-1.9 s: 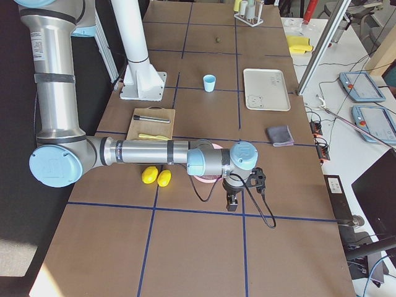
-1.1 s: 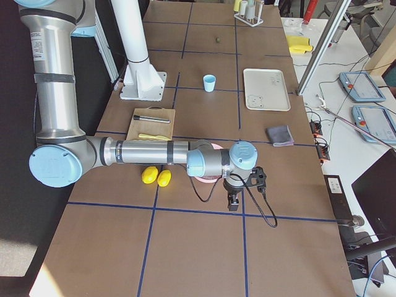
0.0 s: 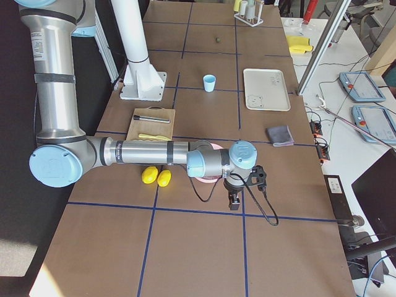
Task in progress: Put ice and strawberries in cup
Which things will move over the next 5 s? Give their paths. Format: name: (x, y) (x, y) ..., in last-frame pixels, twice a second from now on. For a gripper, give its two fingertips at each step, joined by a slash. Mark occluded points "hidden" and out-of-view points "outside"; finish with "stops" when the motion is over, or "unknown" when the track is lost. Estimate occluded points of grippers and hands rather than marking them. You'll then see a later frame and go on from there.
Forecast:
left black gripper: (235, 210)/(235, 207) (234, 198)/(234, 195) (230, 187)/(230, 184) (219, 177)/(219, 175) (214, 174)/(215, 171) (212, 174)/(213, 171) (211, 174)/(212, 171) (210, 174)/(212, 172) (210, 173)/(212, 172) (209, 171)/(212, 170) (208, 168)/(212, 167)

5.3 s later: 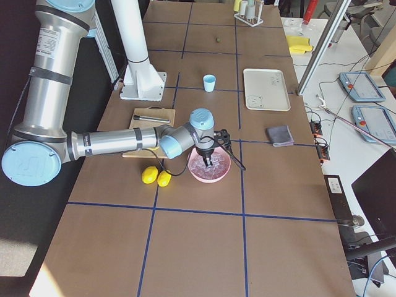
clear ice cube: (209, 166) (207, 136) (206, 107) (205, 89) (204, 84) (204, 79) (205, 79) (206, 79) hidden hidden hidden
left black gripper: (207, 166)/(211, 165) (206, 136)/(209, 136) (204, 107)/(207, 106) (203, 89)/(206, 89) (203, 84)/(206, 84) (203, 79)/(205, 79) (204, 79)/(206, 79) (204, 79)/(207, 79) (206, 84)/(209, 84) (207, 88)/(210, 88) (209, 104)/(211, 103)

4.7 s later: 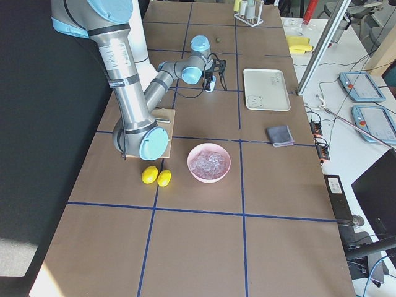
clear ice cube: (211, 165) (211, 165) (211, 165) (211, 165) (211, 165) (211, 165) (211, 165) (211, 164) (211, 162) (211, 160) (211, 153)
left black gripper: (208, 90)/(210, 90) (210, 116)/(211, 115) (211, 142)/(212, 140) (213, 159)/(214, 156) (214, 164)/(215, 161) (213, 164)/(214, 162) (211, 165)/(213, 163) (210, 165)/(212, 163) (210, 163)/(212, 161) (209, 161)/(212, 160) (210, 153)/(213, 153)

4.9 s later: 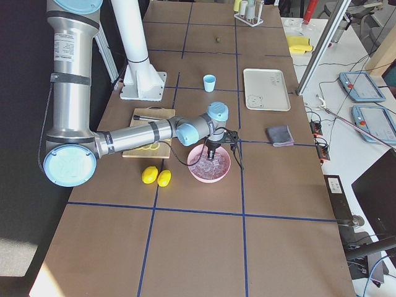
clear ice cube: (210, 159) (213, 137) (215, 116) (213, 100) (211, 86) (209, 75) hidden hidden hidden hidden hidden
left black gripper: (209, 159)/(212, 158) (211, 137)/(214, 137) (214, 116)/(217, 115) (212, 100)/(215, 99) (209, 85)/(212, 85) (207, 75)/(210, 75) (207, 76)/(210, 76) (206, 77)/(209, 77) (206, 80)/(209, 80) (208, 92)/(211, 92) (210, 104)/(212, 104)

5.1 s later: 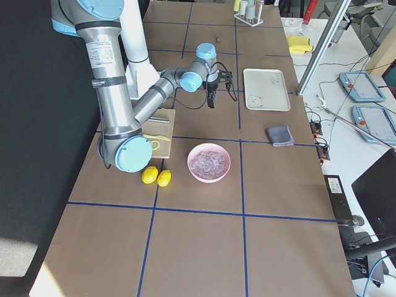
clear ice cube: (218, 167) (218, 167) (218, 167) (218, 167) (218, 167) (218, 167) (217, 166) (217, 165) (217, 156) (217, 140) (213, 111)
left black gripper: (210, 108)/(213, 108) (215, 127)/(217, 126) (220, 146)/(221, 144) (225, 165)/(226, 162) (222, 168)/(223, 165) (219, 169)/(220, 166) (217, 168)/(219, 165) (216, 166)/(219, 164) (215, 157)/(219, 156) (215, 140)/(219, 140) (211, 111)/(215, 111)

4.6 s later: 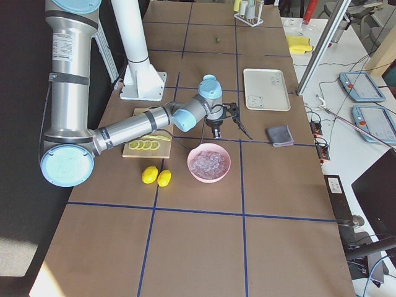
clear ice cube: (217, 137) (212, 105) (208, 76) (208, 76) (207, 76) hidden hidden hidden hidden hidden hidden
left black gripper: (215, 137)/(219, 137) (211, 106)/(214, 105) (206, 76)/(210, 76) (206, 76)/(209, 76) (206, 76)/(209, 76) (205, 77)/(209, 77) (205, 80)/(209, 80) (206, 86)/(209, 86) (210, 99)/(213, 98) (218, 119)/(220, 118) (220, 125)/(222, 123)

